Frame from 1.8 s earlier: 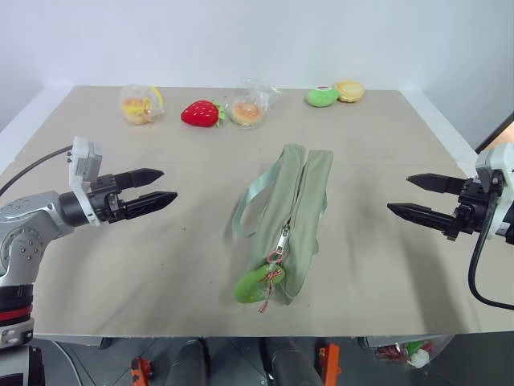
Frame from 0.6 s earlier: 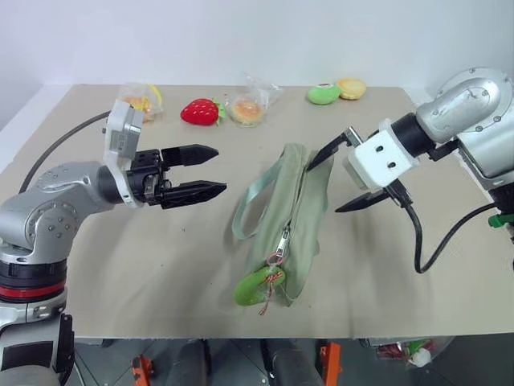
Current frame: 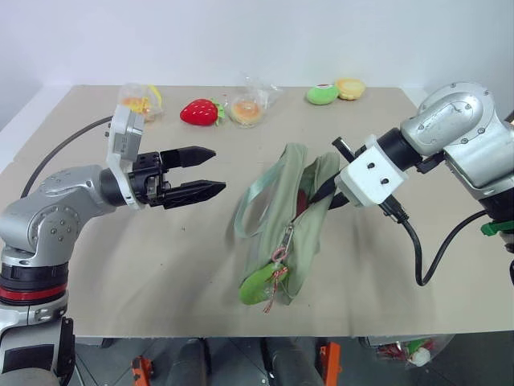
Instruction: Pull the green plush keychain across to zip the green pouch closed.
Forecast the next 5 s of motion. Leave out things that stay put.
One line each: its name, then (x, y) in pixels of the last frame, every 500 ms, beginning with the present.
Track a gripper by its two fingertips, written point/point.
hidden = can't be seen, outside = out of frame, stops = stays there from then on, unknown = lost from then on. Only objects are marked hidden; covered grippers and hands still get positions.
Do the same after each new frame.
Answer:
green zippered pouch: (290, 219) (278, 206) (270, 188) (262, 171) (278, 145) (271, 170) (263, 174) stops
green plush keychain: (261, 285) (257, 245) (224, 201) (191, 157) (207, 117) (200, 154) (191, 157) stops
left gripper: (216, 154)/(226, 185) (202, 150)/(215, 178) (165, 143)/(183, 167) (128, 135)/(150, 157) (123, 132)/(147, 154) (134, 133)/(157, 154) (129, 133)/(152, 153) (138, 143)/(159, 160) (152, 144)/(170, 163) (192, 147)/(205, 179) (187, 135)/(201, 164)
right gripper: (309, 202)/(320, 209) (306, 172)/(308, 184) (292, 157)/(292, 167) (279, 143)/(276, 149) (293, 126)/(290, 132) (271, 150)/(269, 155) (255, 153)/(249, 173) (300, 132)/(302, 161) (336, 148)/(334, 172) (336, 155)/(330, 177) (323, 166)/(318, 176)

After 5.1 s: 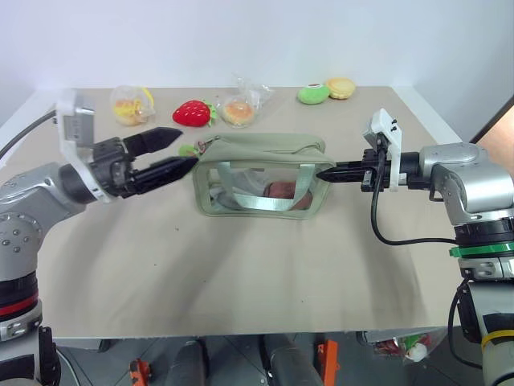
green plush keychain: (190, 158) (190, 158) (190, 158) (189, 156) (187, 145) (215, 121) (259, 111) (289, 122) (255, 106) (265, 132) (265, 137)
left gripper: (183, 132)/(198, 159) (151, 171)/(173, 181) (167, 164)/(188, 173) (184, 162)/(195, 167) (187, 149)/(190, 152) (214, 120)/(216, 123) (259, 102)/(260, 106) (292, 106)/(291, 111) (253, 94)/(253, 100) (248, 83)/(262, 118) (195, 112)/(212, 148)

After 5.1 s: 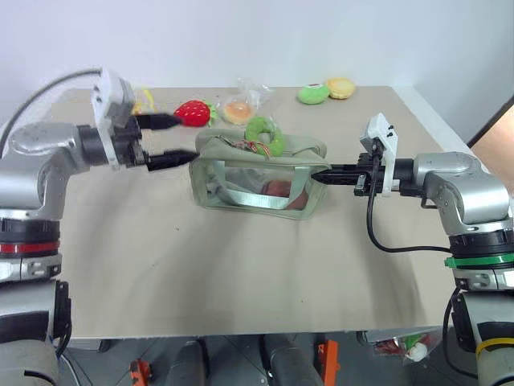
green zippered pouch: (259, 174) (259, 174) (261, 176) (263, 179) (264, 179) (267, 179) (268, 179) (272, 179) (276, 178) (290, 177) (290, 179)
green plush keychain: (265, 137) (265, 138) (265, 140) (265, 143) (266, 144) (268, 145) (269, 145) (275, 139) (281, 134) (288, 122) (285, 136)
left gripper: (181, 120)/(199, 154) (197, 154)/(214, 181) (204, 163)/(212, 175) (210, 170)/(212, 173) (210, 170)/(213, 174) (214, 170)/(217, 173) (214, 170)/(217, 173) (217, 171)/(219, 174) (219, 172)/(221, 175) (226, 174)/(228, 177) (227, 175)/(229, 178)
right gripper: (315, 170)/(311, 176) (315, 172)/(311, 178) (316, 173)/(312, 179) (321, 169)/(312, 182) (334, 75)/(324, 92) (285, 122)/(273, 137) (303, 109)/(291, 123) (298, 116)/(288, 126) (292, 122)/(286, 130) (296, 116)/(291, 122) (296, 124)/(290, 133)

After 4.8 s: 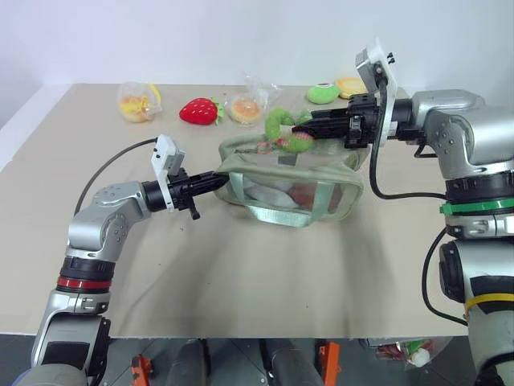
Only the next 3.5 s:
green zippered pouch: (291, 179) (289, 179) (288, 179) (286, 178) (284, 178) (282, 174) (279, 178) (276, 181)
green plush keychain: (288, 130) (281, 144) (280, 142) (328, 123) (375, 104) (385, 124) (368, 160) (352, 195)
left gripper: (227, 175)/(230, 178) (226, 175)/(229, 179) (225, 175)/(227, 179) (225, 176)/(228, 180) (226, 177)/(228, 181) (224, 179)/(226, 182) (221, 181)/(223, 184) (218, 183)/(220, 186)
right gripper: (296, 125)/(292, 130) (295, 123)/(288, 138) (292, 126)/(285, 133) (344, 105)/(337, 113) (397, 85)/(390, 93) (402, 109)/(397, 117) (377, 150)/(375, 156) (353, 191)/(353, 195)

